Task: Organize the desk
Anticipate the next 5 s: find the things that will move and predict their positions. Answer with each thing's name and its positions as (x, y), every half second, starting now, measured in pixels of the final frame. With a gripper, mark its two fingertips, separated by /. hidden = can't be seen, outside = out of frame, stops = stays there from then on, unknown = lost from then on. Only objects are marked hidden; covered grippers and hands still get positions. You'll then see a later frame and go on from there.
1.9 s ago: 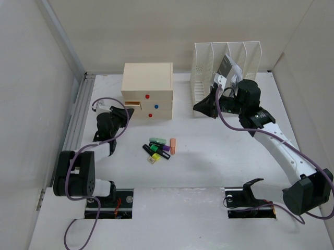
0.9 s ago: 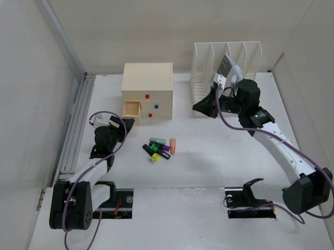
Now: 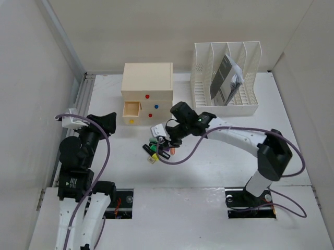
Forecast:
robot's left gripper: (106, 116)/(114, 112) (102, 123)/(116, 120) (99, 124)/(113, 120) (98, 124)/(112, 120) (97, 124)/(111, 120) (97, 124)/(111, 120) (96, 124)/(111, 120) (96, 124)/(111, 120) (96, 124)/(111, 120) (95, 124)/(109, 120) (92, 124)/(107, 120)
robot's right gripper: (163, 149)/(161, 143) (157, 158)/(153, 153) (149, 161)/(144, 157) (150, 162)/(146, 158) (154, 166)/(149, 163) (158, 170)/(153, 167) (161, 172)/(155, 168) (160, 172)/(153, 167) (157, 169)/(153, 166) (132, 133)/(130, 128) (128, 116)/(128, 111)

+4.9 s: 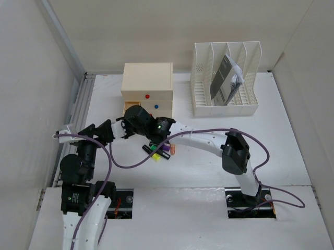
small drawer with yellow knob: (131, 112) (131, 112) (131, 112) (131, 112) (131, 112) (131, 112) (131, 112) (131, 112) (133, 108) (134, 105) (134, 104)
robot's left gripper: (94, 123)/(108, 119) (90, 127)/(104, 121) (90, 127)/(104, 121) (90, 127)/(104, 121) (88, 128)/(102, 121) (111, 120)/(112, 120) (128, 125)/(129, 124) (130, 121)/(131, 120) (131, 113)/(131, 113) (130, 107)/(131, 106) (128, 107)/(130, 105)
robot's right gripper: (128, 121)/(127, 116) (131, 104)/(131, 99) (131, 111)/(131, 105) (130, 112)/(130, 101) (133, 100)/(134, 93) (153, 109)/(153, 109) (176, 102)/(176, 102) (177, 107)/(177, 107) stops

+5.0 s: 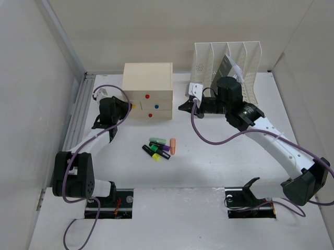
wide drawer with blue knob: (157, 105) (157, 105) (157, 105) (157, 105) (157, 105) (157, 105) (157, 105) (157, 105) (157, 107) (157, 112) (157, 112)
robot's left gripper: (128, 106)/(130, 104) (126, 112)/(131, 106) (133, 116)/(140, 110) (147, 118)/(155, 114) (155, 113)/(162, 109) (154, 109)/(159, 107) (154, 109)/(159, 107) (155, 106)/(157, 105) (155, 111)/(158, 109) (155, 120)/(158, 118) (152, 126)/(165, 120)
robot's right gripper: (178, 108)/(178, 108) (178, 109)/(178, 109) (178, 116)/(183, 96) (182, 105)/(188, 92) stops

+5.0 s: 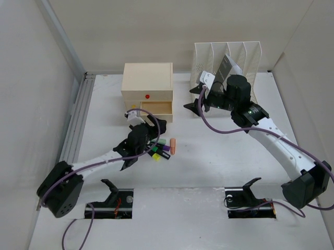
pastel orange highlighter: (173, 146) (173, 146) (173, 146) (173, 146) (173, 146) hidden hidden hidden hidden hidden (156, 110)
robot's left gripper: (152, 126)/(165, 120) (136, 120)/(141, 118) (111, 121)/(129, 117) (104, 124)/(120, 120) (104, 125)/(121, 121) (103, 125)/(119, 121) stops
robot's right gripper: (183, 105)/(189, 92) (182, 132)/(180, 125) (175, 148)/(170, 142) (175, 143)/(169, 138) (175, 146)/(169, 142) (173, 153)/(171, 152) (168, 144)/(167, 143) (151, 105)/(151, 103) (151, 109)/(151, 104) (150, 109)/(150, 107) (158, 136)/(158, 134)

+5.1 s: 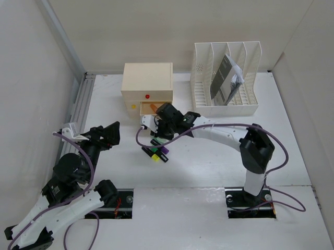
robot's right gripper: (160, 138)/(160, 136) (161, 144)/(161, 141) (159, 144)/(160, 139) (159, 145)/(160, 139) (158, 144)/(159, 140) (158, 144)/(158, 140) (152, 122)/(153, 117) (155, 108)/(157, 104) (160, 108)/(161, 104) (158, 108)/(158, 107) (153, 123)/(153, 123)

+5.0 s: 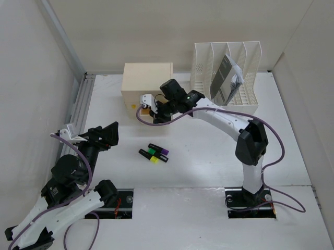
wide drawer with blue knob: (157, 112) (157, 107) stops
robot's left gripper: (101, 126)/(116, 122) (101, 126)/(116, 122) (101, 126)/(116, 122) (110, 125)/(126, 120) (138, 128)/(143, 125) (141, 128)/(147, 123) (146, 123)/(150, 118) (146, 121)/(149, 116) (147, 116)/(150, 112) stops
robot's right gripper: (153, 123)/(153, 123) (161, 111)/(161, 111) (165, 103)/(165, 103) (158, 123)/(160, 108) (199, 82)/(201, 80) (201, 87)/(202, 86) (200, 89)/(201, 88) stops

